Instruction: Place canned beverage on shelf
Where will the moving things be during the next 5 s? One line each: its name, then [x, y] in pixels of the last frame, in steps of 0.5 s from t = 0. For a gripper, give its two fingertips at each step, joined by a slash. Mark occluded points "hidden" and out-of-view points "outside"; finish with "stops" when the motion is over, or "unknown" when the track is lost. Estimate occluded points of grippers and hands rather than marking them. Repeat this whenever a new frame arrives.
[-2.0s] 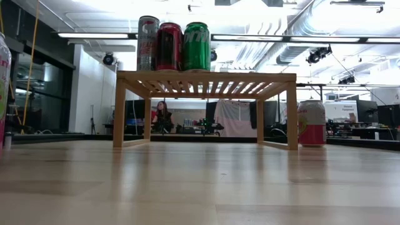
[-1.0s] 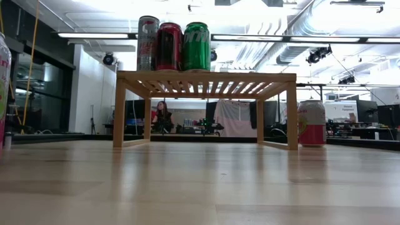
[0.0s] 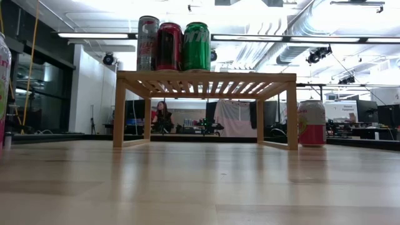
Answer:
green Sprite can: hidden hidden hidden hidden [269, 0] [259, 2] [247, 3] [236, 0] [235, 0] [229, 3] [216, 12]
robot's left gripper: outside outside outside outside outside outside outside outside outside outside [225, 4]/outside
robot's right gripper: outside outside outside outside/[299, 1] outside outside/[244, 15] outside/[235, 10] outside outside outside outside/[242, 2]

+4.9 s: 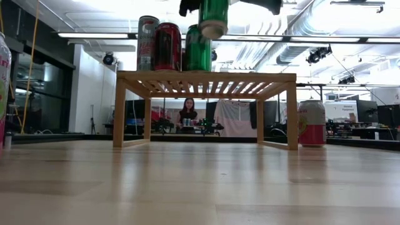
green Sprite can: [214, 14] [224, 3] [221, 0] [214, 34] [208, 51] [205, 56] stops
robot's left gripper: [223, 3]/outside outside outside [214, 34]/[225, 27] [203, 46]/[216, 42] [202, 51]/[217, 48] [202, 55]/[216, 52] [202, 56]/[216, 53] [204, 55]/[219, 53] stops
robot's right gripper: outside outside outside outside outside outside outside outside/[253, 13] [230, 61]/[233, 65] [215, 65]/[215, 65] [213, 64]/[213, 64]

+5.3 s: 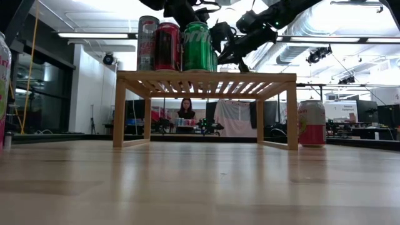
robot's left gripper: [202, 56]/[220, 53] [204, 39]/[222, 36] [200, 1]/outside outside outside outside outside outside stops
robot's right gripper: [213, 64]/[213, 64] [217, 62]/[217, 62] [240, 47]/[240, 47] [276, 26]/[276, 26] outside outside outside outside outside outside outside

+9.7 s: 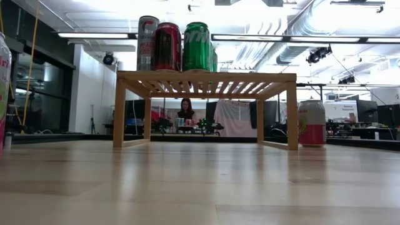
pink and white Spindrift can: [0, 95] [0, 95] [0, 95] [0, 95] [0, 95] [0, 95] [0, 95] [0, 94] [2, 94] [12, 78] [26, 6]
robot's left gripper: outside outside outside outside outside outside outside [3, 72]/outside [15, 79]/outside [28, 82]/outside outside

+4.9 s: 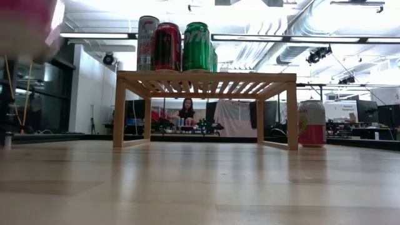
pink and white Spindrift can: [26, 6] hidden hidden [211, 0] [211, 0] [233, 2] [261, 10] [248, 25] [236, 40] [231, 45] [229, 47]
robot's right gripper: outside outside outside outside outside outside [280, 16]/[283, 28] [253, 24]/[264, 38] [223, 33]/[236, 44] [215, 42]/[227, 52] [213, 40]/[230, 54]

